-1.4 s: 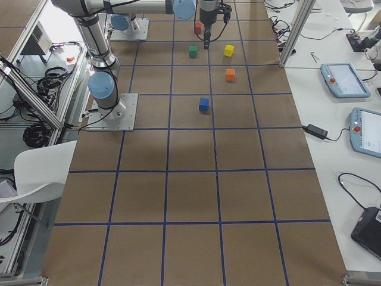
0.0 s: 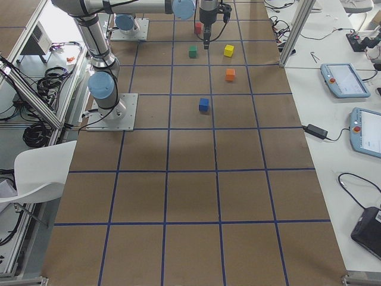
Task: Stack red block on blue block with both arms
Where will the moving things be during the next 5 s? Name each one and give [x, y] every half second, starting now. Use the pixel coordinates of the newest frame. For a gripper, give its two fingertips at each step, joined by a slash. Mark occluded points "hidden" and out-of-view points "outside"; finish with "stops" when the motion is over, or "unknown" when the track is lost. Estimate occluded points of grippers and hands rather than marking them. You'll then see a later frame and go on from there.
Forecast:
red block: [198, 28] [198, 28] [198, 28] [198, 28] hidden hidden [209, 34] [204, 50] [202, 61] [202, 64] [201, 67]
left gripper: [194, 17]/[204, 17] [194, 21]/[203, 21] [194, 25]/[203, 25] [195, 27]/[204, 27] [200, 24]/[208, 24] [204, 24]/[212, 24] [205, 34]/[212, 34] [200, 51]/[208, 51] [198, 59]/[206, 59] [198, 55]/[207, 56] [199, 52]/[208, 53]

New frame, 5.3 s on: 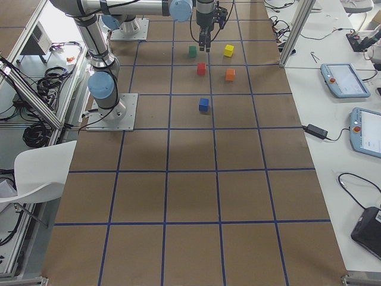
red block: [201, 69] [201, 69] [201, 69] [201, 69] [201, 69] [201, 69] [201, 70] [203, 74] [206, 78] [205, 84] [204, 91]
right gripper: [202, 50]/[202, 45] [201, 55]/[201, 50] [200, 59]/[200, 55] [200, 64]/[200, 60] [201, 70]/[201, 65] [201, 71]/[201, 67] [201, 72]/[201, 68] [204, 76]/[204, 72] [206, 80]/[206, 76] [206, 86]/[206, 82] [205, 93]/[205, 89]

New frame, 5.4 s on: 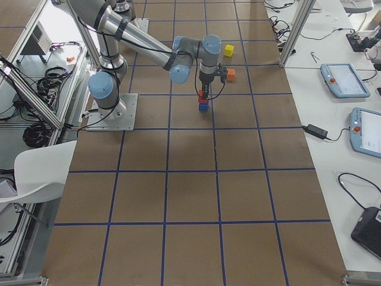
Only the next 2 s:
right gripper: [204, 99]/[204, 94] [206, 100]/[206, 95] [209, 95]/[209, 90] [211, 87]/[211, 82] [210, 69]/[210, 64]

